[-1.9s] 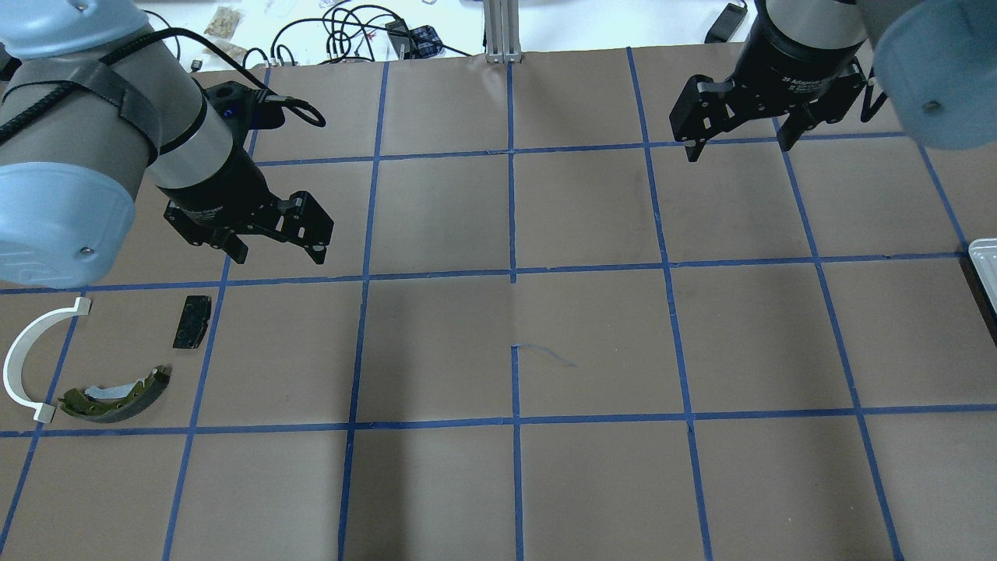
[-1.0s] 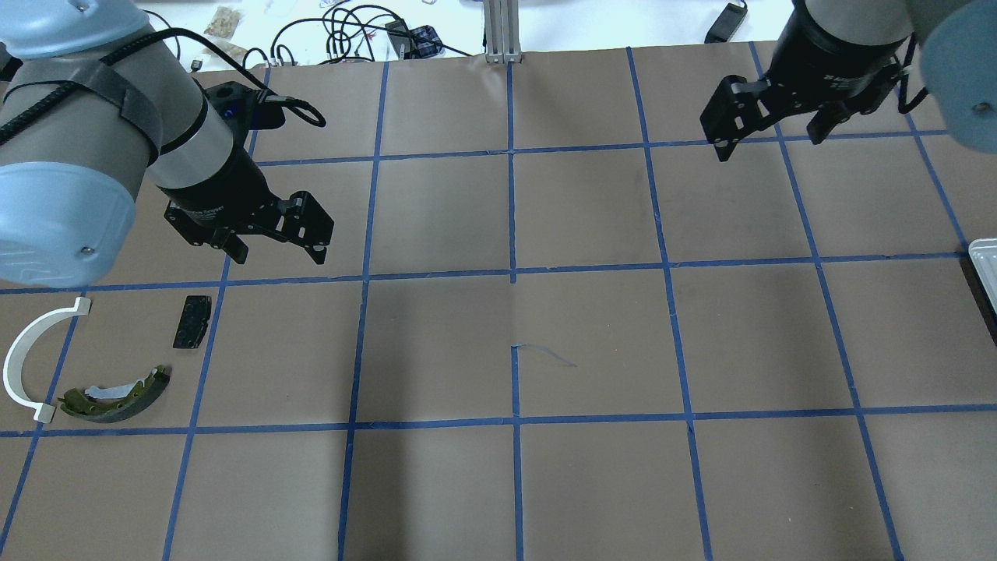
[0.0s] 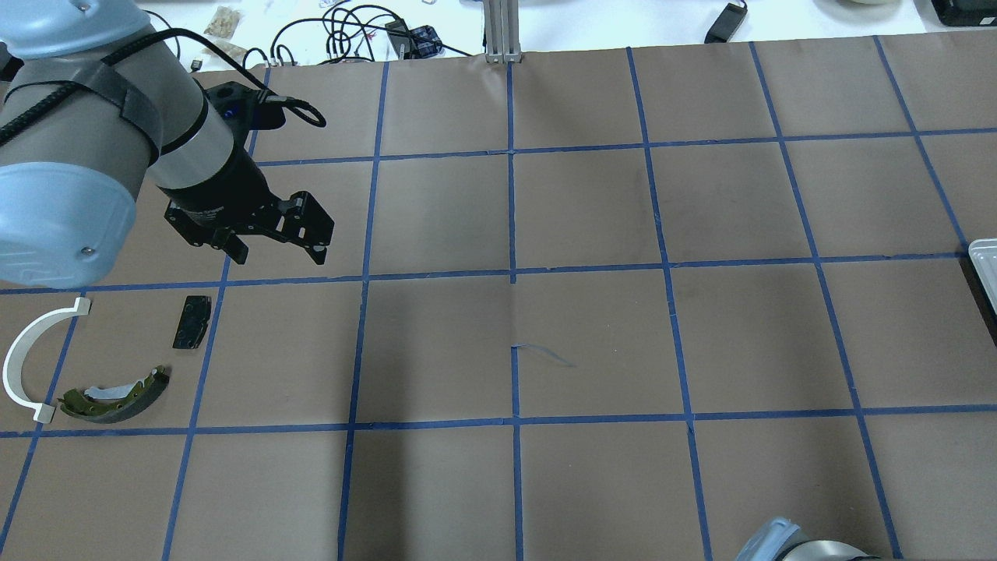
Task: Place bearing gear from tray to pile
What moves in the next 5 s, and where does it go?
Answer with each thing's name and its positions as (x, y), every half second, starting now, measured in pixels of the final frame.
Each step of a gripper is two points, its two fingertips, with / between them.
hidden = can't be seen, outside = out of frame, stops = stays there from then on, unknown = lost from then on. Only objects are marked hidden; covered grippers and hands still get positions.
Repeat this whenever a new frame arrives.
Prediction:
robot's right gripper: outside outside outside outside outside outside outside outside (963, 201)/(981, 198) (731, 218)/(747, 216) (567, 276)/(582, 274)

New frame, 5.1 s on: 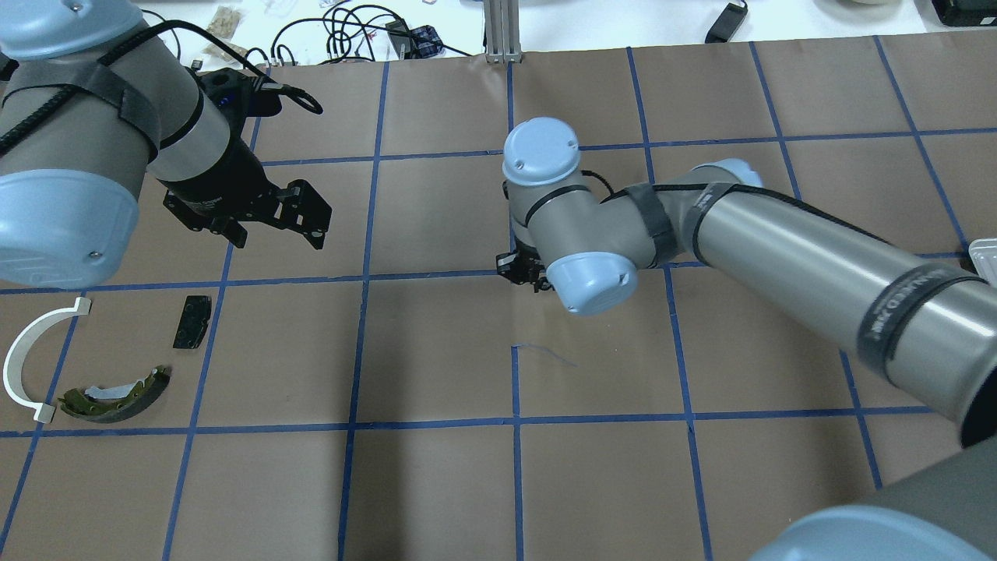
small black bearing gear: hidden hidden (491, 309) (491, 309) (491, 309) (491, 309) (491, 309) (491, 309) (489, 305) (443, 266) (328, 215)
robot's left gripper: (249, 242)/(320, 243) (254, 248)/(323, 249) (249, 255)/(319, 256) (299, 259)/(366, 263) (409, 272)/(469, 279) (455, 286)/(510, 293) (467, 297)/(509, 303) (471, 299)/(509, 305) (484, 304)/(497, 306) (454, 272)/(467, 274) (328, 200)/(342, 201)
robot's right gripper: (550, 287)/(565, 284) (497, 312)/(513, 312) (538, 261)/(590, 259) (753, 204)/(806, 182) (969, 239)/outside outside outside outside stops

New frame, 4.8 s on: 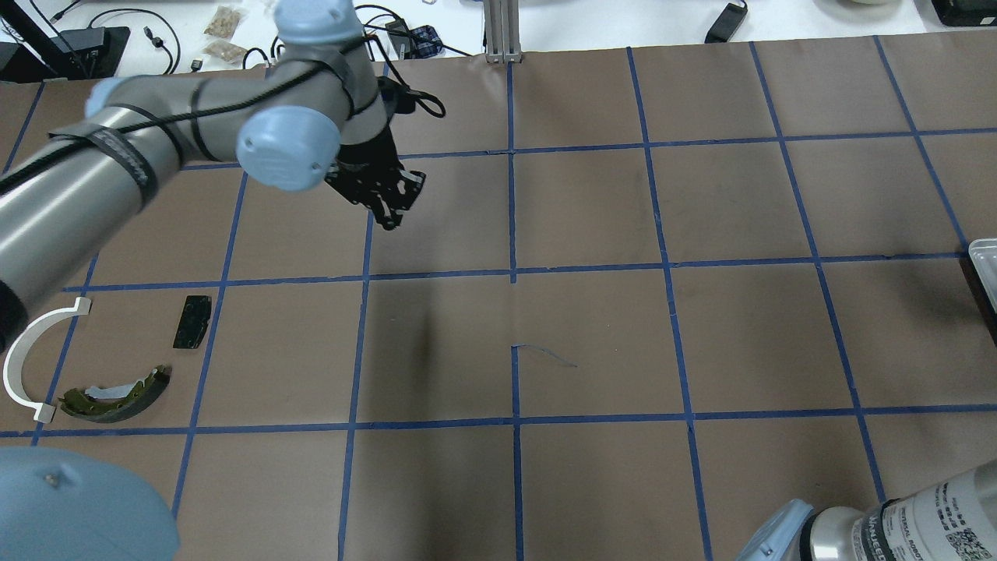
small black bearing gear: (388, 223) (232, 202) (108, 248) (88, 298) (84, 330) (98, 340) stops
small black bearing gear: hidden hidden hidden hidden (801, 217) (593, 253) (478, 288) (431, 294) (406, 295) (398, 293) (397, 293)
robot's left gripper: (385, 222)/(399, 223) (228, 195)/(241, 196) (97, 250)/(111, 251) (60, 313)/(73, 312) (81, 330)/(93, 328) (97, 340)/(109, 338) (75, 332)/(114, 328) (78, 288)/(130, 287) (178, 213)/(236, 216) (295, 216)/(353, 213) (348, 246)/(403, 246)
robot's right gripper: outside outside outside outside (803, 206)/(820, 202) (584, 254)/(601, 252) (481, 310)/(500, 309) (524, 255)/(577, 255) (700, 199)/(770, 190) (751, 181)/(835, 164) (700, 199)/(782, 172)

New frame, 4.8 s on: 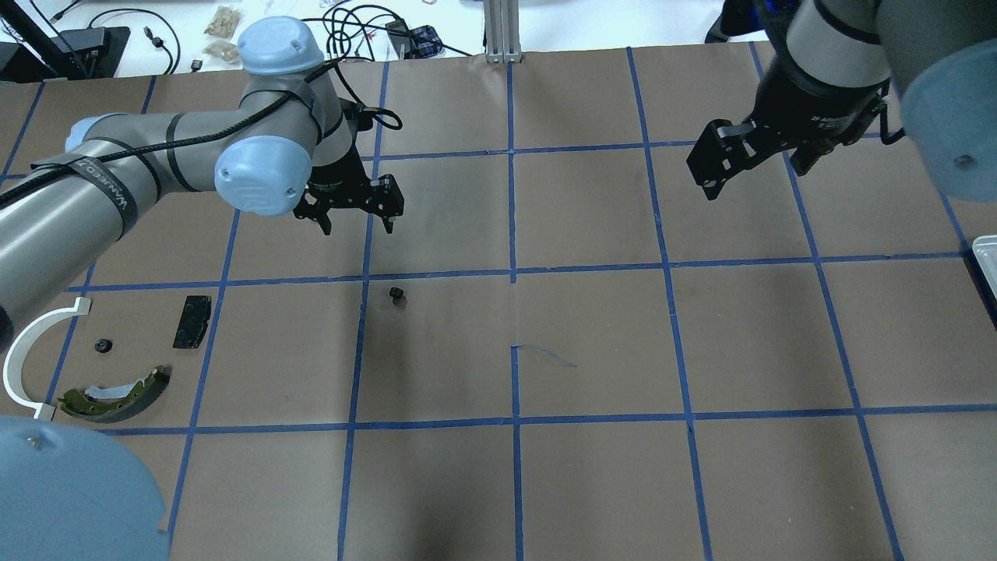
small black bearing gear: (397, 293) (397, 293) (397, 293) (397, 293) (392, 287) (355, 251) (265, 274) (176, 297) (114, 316) (115, 323) (115, 331)
robot's left gripper: (332, 231)/(388, 229) (361, 272)/(415, 272) (375, 293)/(422, 292) (383, 294)/(419, 294) (394, 296)/(408, 296) (349, 252)/(363, 252) (202, 247)/(217, 247) (120, 295)/(133, 295) (115, 322)/(128, 322) (116, 331)/(129, 330) (110, 335)/(123, 335)
robot's right gripper: (714, 192)/(797, 168) (678, 188)/(758, 166) (682, 175)/(764, 161) (684, 173)/(768, 169) stops

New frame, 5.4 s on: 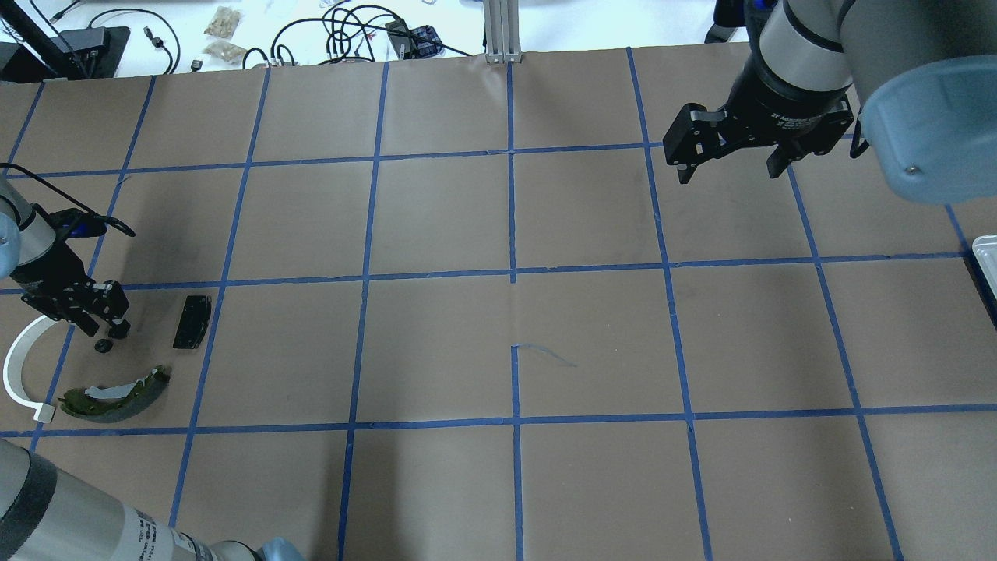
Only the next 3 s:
robot's left gripper: (100, 334)/(126, 333) (81, 316)/(130, 313) (101, 241)/(159, 237) (151, 190)/(216, 188) (222, 185)/(296, 180) (246, 189)/(320, 186) (242, 192)/(316, 190)

